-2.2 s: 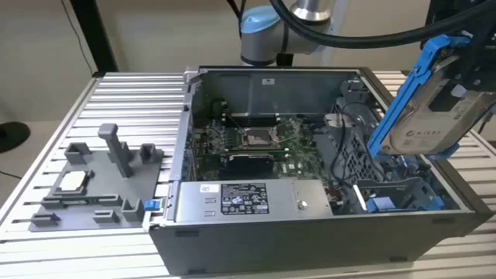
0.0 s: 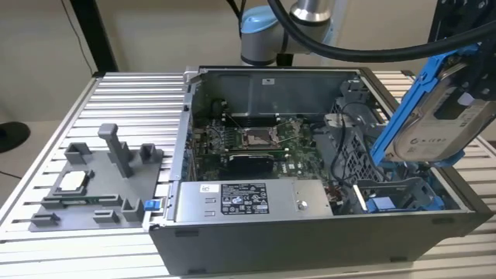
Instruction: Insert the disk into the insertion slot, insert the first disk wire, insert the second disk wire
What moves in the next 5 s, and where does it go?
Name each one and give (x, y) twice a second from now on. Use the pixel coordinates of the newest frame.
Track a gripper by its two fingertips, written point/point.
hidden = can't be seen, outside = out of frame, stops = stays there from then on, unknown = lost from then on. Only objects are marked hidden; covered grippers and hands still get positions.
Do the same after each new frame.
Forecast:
hard disk in blue caddy: (446, 111) (446, 114) (446, 116) (446, 117) (445, 119) (445, 121) (444, 122) (440, 128) (439, 133) (440, 138) (438, 145)
gripper: (437, 109)/(437, 109) (438, 113)/(438, 113) (438, 114)/(438, 114) (438, 115)/(438, 115) (437, 116)/(437, 116) (435, 118)/(435, 118) (435, 119)/(435, 119) (431, 124)/(431, 124) (430, 130)/(430, 130) (432, 135)/(432, 135) (430, 140)/(430, 140)

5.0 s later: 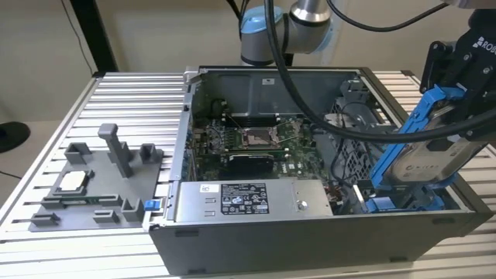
hard disk in blue caddy: (438, 145) (437, 146) (436, 147) (435, 149) (429, 152) (424, 156) (420, 159) (415, 163) (412, 166) (407, 170) (401, 177)
gripper: (430, 140)/(430, 140) (429, 142)/(429, 142) (429, 142)/(429, 142) (427, 144)/(427, 144) (421, 146)/(421, 146) (418, 150)/(418, 150) (413, 154)/(413, 154) (409, 157)/(409, 157) (405, 161)/(405, 161) (402, 165)/(402, 165) (399, 169)/(399, 169)

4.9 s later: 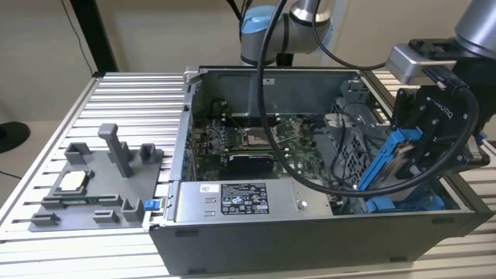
hard disk in blue caddy: (403, 174) (394, 188) (384, 201) (377, 212) stops
gripper: (400, 168)/(400, 168) (397, 172)/(397, 172) (393, 163)/(404, 180) (388, 143)/(420, 189) (392, 137)/(425, 183) (395, 131)/(430, 177) (395, 130)/(431, 176) (396, 130)/(431, 176) (398, 128)/(434, 174) (401, 125)/(436, 169) (399, 125)/(433, 169)

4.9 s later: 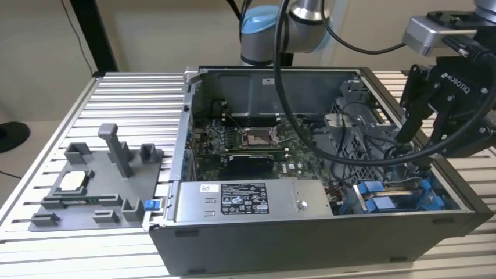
gripper: (399, 125)/(434, 168) (398, 127)/(432, 170) (396, 126)/(429, 169) (395, 123)/(426, 166) (395, 123)/(425, 166) (395, 122)/(426, 166) (394, 121)/(423, 165) (394, 120)/(422, 165) (396, 122)/(425, 168) (397, 123)/(425, 169) (399, 134)/(417, 163)

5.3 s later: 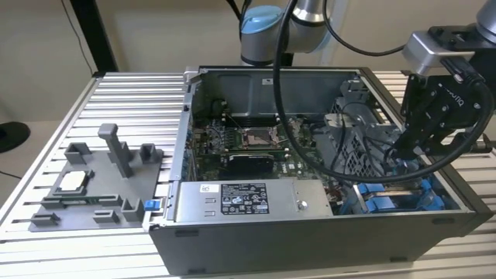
gripper: (403, 151)/(403, 151) (403, 151)/(403, 151) (403, 151)/(403, 151) (403, 150)/(403, 150) (403, 151)/(403, 151) (406, 155)/(406, 155) (411, 160)/(411, 160) (418, 165)/(418, 165) (424, 170)/(424, 170) stops

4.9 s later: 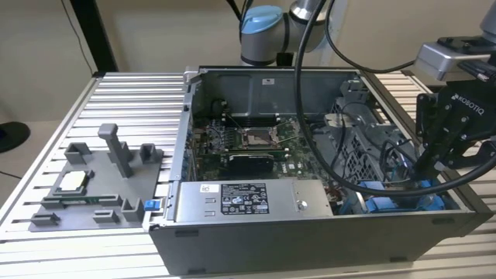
gripper: (424, 172)/(424, 172) (425, 173)/(425, 173) (426, 174)/(426, 174) (427, 175)/(427, 175) (427, 177)/(427, 177) (428, 178)/(428, 178) (429, 179)/(429, 179) (430, 181)/(430, 181) (432, 183)/(432, 183) (436, 188)/(436, 188) (441, 193)/(441, 193)

